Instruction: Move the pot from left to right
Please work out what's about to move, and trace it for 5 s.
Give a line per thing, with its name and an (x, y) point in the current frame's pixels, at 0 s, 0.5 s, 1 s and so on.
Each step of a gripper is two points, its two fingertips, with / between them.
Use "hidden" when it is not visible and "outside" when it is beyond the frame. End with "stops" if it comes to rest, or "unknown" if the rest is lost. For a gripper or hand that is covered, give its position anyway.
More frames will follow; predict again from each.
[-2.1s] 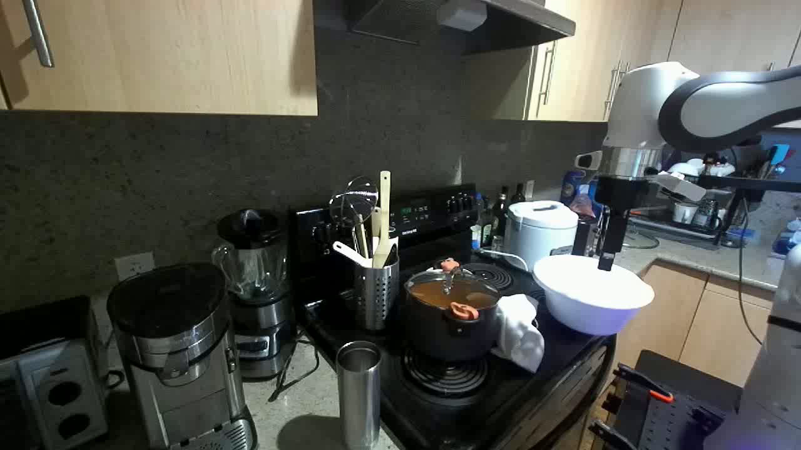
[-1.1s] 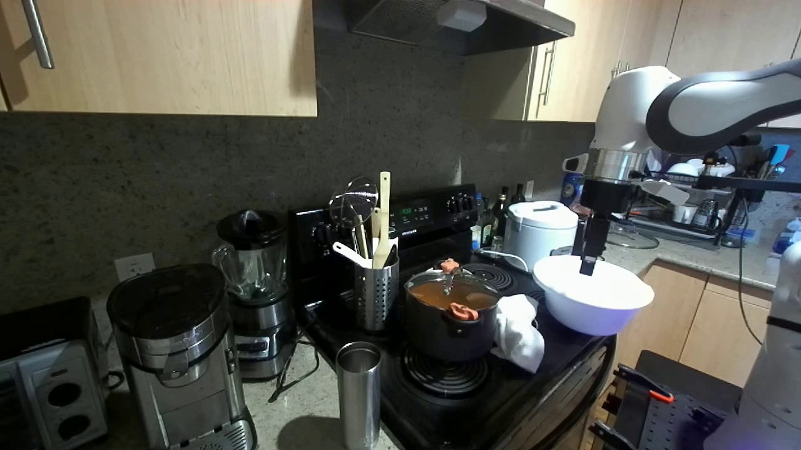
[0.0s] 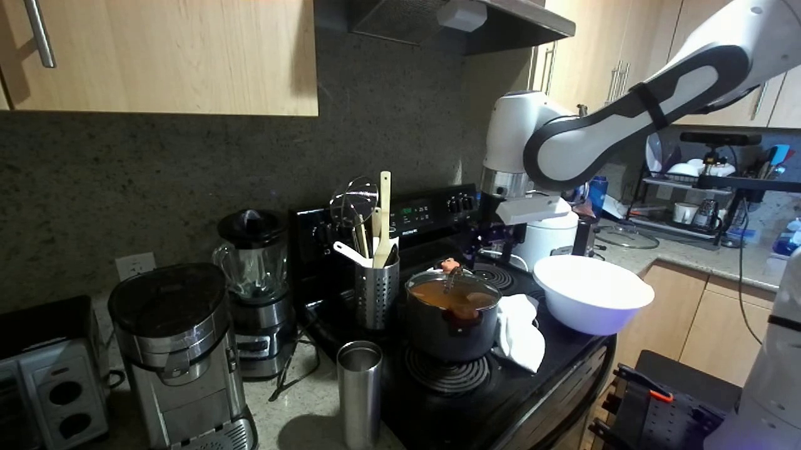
dark pot with glass lid and orange handles: (452, 314) (452, 314) (452, 314) (452, 314) (452, 314) (453, 314) (456, 314) (464, 313) (473, 284) (481, 254) (484, 239)
gripper: (503, 260)/(470, 266) (492, 271)/(455, 273) (481, 272)/(445, 271) (473, 277)/(439, 274) (461, 279)/(446, 278) (457, 280)/(452, 279) (459, 280)/(453, 279) (468, 277)/(462, 277) (475, 247)/(469, 247) (487, 217)/(481, 217) (488, 204)/(483, 204)

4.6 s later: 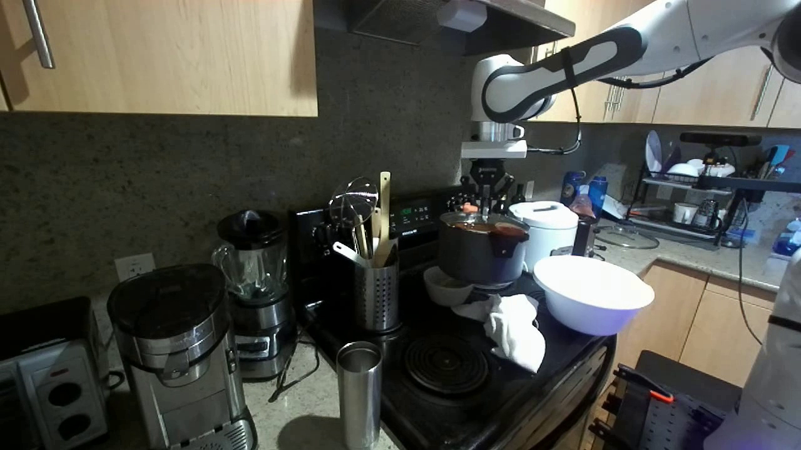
dark pot with glass lid and orange handles: (483, 248) (484, 236) (485, 230) (485, 227) (490, 229) (489, 232) (489, 234) (497, 236) (505, 238) (513, 241) (508, 245)
gripper: (488, 212)/(482, 212) (488, 204)/(483, 204) (487, 201)/(482, 201) (487, 198)/(482, 198) (496, 204)/(492, 205) (499, 209)/(495, 210) (499, 213)/(495, 213) (504, 205)/(499, 205) (517, 205)/(513, 205) (523, 212)/(519, 213) (518, 218)/(513, 219)

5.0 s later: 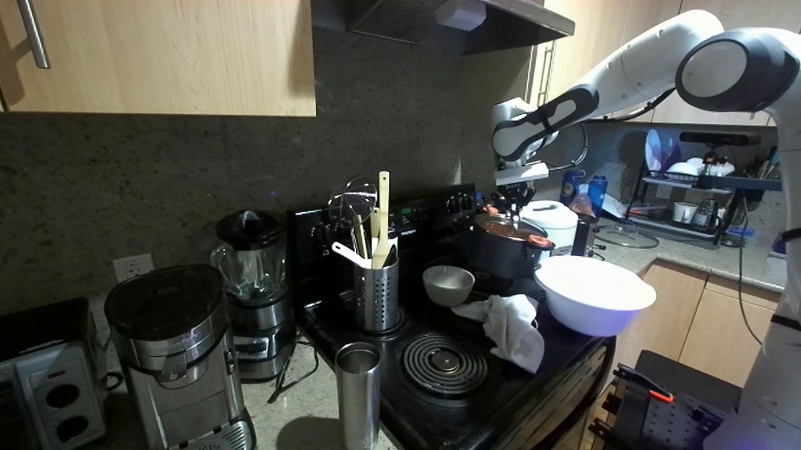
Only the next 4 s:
dark pot with glass lid and orange handles: (508, 245) (505, 249) (502, 253) (499, 258) stops
gripper: (518, 218)/(513, 219) (513, 221)/(509, 222) (509, 226)/(505, 227) (507, 229)/(503, 230) (505, 233)/(501, 234) (504, 234)/(500, 235) (505, 217)/(488, 220) (504, 200)/(478, 205) (518, 185)/(489, 190)

